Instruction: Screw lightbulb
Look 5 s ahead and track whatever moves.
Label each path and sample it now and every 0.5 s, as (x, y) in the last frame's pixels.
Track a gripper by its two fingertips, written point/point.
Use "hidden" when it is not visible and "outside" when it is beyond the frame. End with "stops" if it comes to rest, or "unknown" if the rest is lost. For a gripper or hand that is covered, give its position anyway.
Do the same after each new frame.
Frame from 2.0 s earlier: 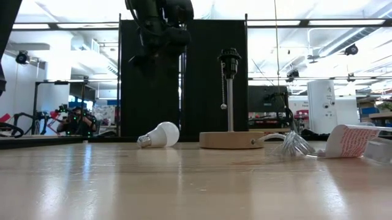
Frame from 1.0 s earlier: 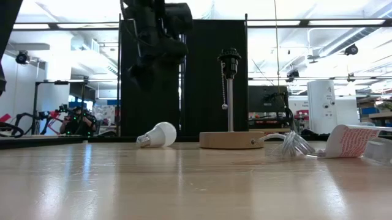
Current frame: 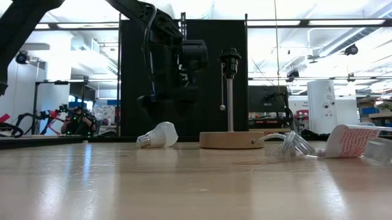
white light bulb: (160, 135) (160, 135) (160, 135) (160, 135) (160, 135) (161, 134) (164, 129) (167, 124) (177, 81) (186, 56) (195, 41)
robot's left gripper: (159, 127)/(178, 128) (159, 127)/(176, 128) (159, 127)/(176, 128) (155, 133)/(171, 135) (157, 133)/(172, 136) (155, 133)/(168, 136) (156, 134)/(168, 136) (166, 117)/(178, 118) (174, 74)/(188, 71) (184, 50)/(199, 44) (194, 40)/(209, 31)

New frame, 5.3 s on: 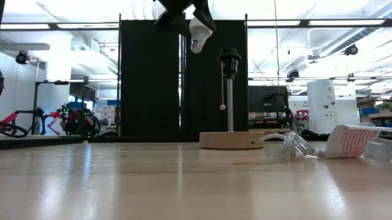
white light bulb: (200, 32) (211, 26) (223, 21) (234, 17) (233, 24) (229, 27) (226, 32) stops
robot's left gripper: (199, 29)/(214, 20) (213, 5)/outside (214, 7)/outside (234, 14)/(252, 2) (229, 21)/(245, 11) (225, 23)/(241, 13) (224, 29)/(240, 19) (224, 31)/(240, 21) (226, 32)/(242, 22) stops
robot's right gripper: outside outside outside outside outside outside outside outside/(234, 5) outside/(233, 15) (218, 13)/(228, 27) (217, 20)/(231, 36)

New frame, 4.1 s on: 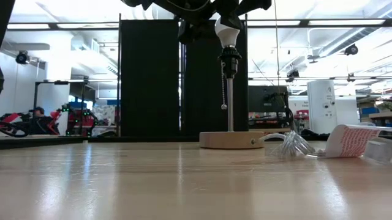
robot's left gripper: (226, 32)/(242, 22) (227, 32)/(242, 23) (227, 32)/(243, 24) (227, 32)/(242, 24) (227, 32)/(242, 24) (226, 33)/(242, 24) (223, 38)/(242, 30) (219, 37)/(236, 29) (211, 50)/(229, 39) (214, 66)/(233, 57) (220, 71)/(239, 63)
robot's right gripper: (225, 0)/(231, 15) (219, 14)/(230, 29) (215, 23)/(230, 39) (216, 25)/(230, 41) (216, 25)/(229, 40) stops

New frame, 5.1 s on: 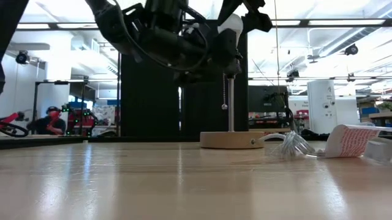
robot's left gripper: (225, 72)/(244, 63) (233, 65)/(253, 57) (240, 65)/(257, 56) (240, 61)/(249, 51) (239, 61)/(238, 52) (237, 59)/(230, 49) (240, 59)/(232, 48) stops
robot's right gripper: (219, 26)/(231, 40) (220, 27)/(233, 41) (220, 27)/(233, 42) (221, 26)/(233, 41) (222, 25)/(234, 41) (224, 27)/(236, 43) (224, 28)/(235, 42) (228, 29)/(240, 44) (230, 21)/(242, 39) (238, 7)/(243, 21) outside/(221, 10)

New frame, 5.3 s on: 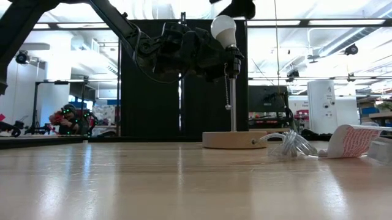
white light bulb: (225, 35) (225, 35) (225, 35) (225, 35) (225, 35) (226, 30) (227, 22) (231, 24) (232, 28) (232, 30) (232, 33)
robot's right gripper: (211, 1)/(216, 17) (212, 9)/(218, 25) (213, 19)/(219, 34) (214, 25)/(221, 39) (215, 27)/(220, 38) (217, 20)/(222, 32) (218, 10)/(223, 23) (224, 15)/(228, 28) (224, 17)/(228, 29) (223, 24)/(227, 35) (223, 26)/(227, 37)

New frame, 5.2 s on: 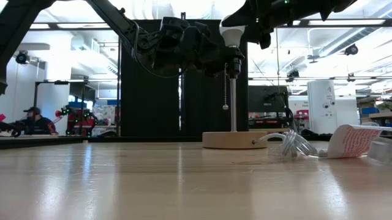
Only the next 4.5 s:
white light bulb: (232, 34) (233, 34) (235, 34) (236, 34) (238, 34) (240, 34) (241, 34) (240, 37) stops
lamp with round wooden base: (234, 104) (235, 102) (236, 101) (237, 99) (238, 97) (239, 95) (236, 96) (231, 104) (229, 108) (229, 108)
clear power cord with tag and plug: (333, 144) (332, 143) (331, 143) (331, 142) (328, 141) (329, 139) (327, 138) (324, 137) (320, 138) (320, 138)
robot's left gripper: (241, 55)/(236, 44) (240, 55)/(238, 45) (241, 54)/(241, 45) (241, 50)/(242, 41) (240, 50)/(245, 42) (239, 47)/(248, 39) (234, 47)/(246, 39) (235, 41)/(247, 33) stops
robot's right gripper: (223, 27)/(227, 38) (223, 28)/(228, 38) (224, 29)/(230, 38) (225, 30)/(232, 39) (226, 32)/(234, 40) (228, 31)/(236, 39) (227, 30)/(236, 38) (228, 34)/(237, 41) (228, 34)/(237, 42) (227, 30)/(236, 38)

